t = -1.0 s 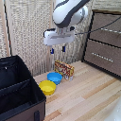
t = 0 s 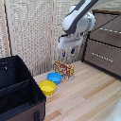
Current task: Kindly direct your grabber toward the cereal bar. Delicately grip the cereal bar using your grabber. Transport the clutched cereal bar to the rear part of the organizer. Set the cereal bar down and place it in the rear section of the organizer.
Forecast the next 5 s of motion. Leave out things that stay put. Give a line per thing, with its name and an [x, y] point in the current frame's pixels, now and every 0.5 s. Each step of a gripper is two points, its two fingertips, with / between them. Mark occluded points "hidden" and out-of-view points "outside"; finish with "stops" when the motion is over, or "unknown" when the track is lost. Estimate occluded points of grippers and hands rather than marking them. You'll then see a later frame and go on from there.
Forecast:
yellow and red cereal bar box: [64, 70] [64, 70] [64, 70] [64, 70] [65, 68] [65, 63] [66, 54] [67, 44] [65, 37] [63, 31] [57, 31]
gripper: [73, 53]/[65, 55] [71, 57]/[65, 60] [71, 62]/[65, 66] [72, 66]/[65, 69] [72, 69]/[67, 71] [70, 68]/[68, 68] [70, 56]/[68, 56] [71, 45]/[68, 45] [69, 38]/[66, 38] [66, 31]/[63, 31] [58, 30]/[55, 30]

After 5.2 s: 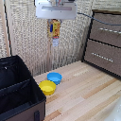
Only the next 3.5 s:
yellow and red cereal bar box: [54, 32] [49, 35] [44, 38] [31, 43] [19, 48] [7, 51] [1, 53] [2, 56]
gripper: [56, 31]/[52, 31] [52, 34]/[48, 33] [45, 37]/[41, 37] [32, 43]/[28, 41] [18, 46]/[14, 45] [2, 46]/outside outside outside

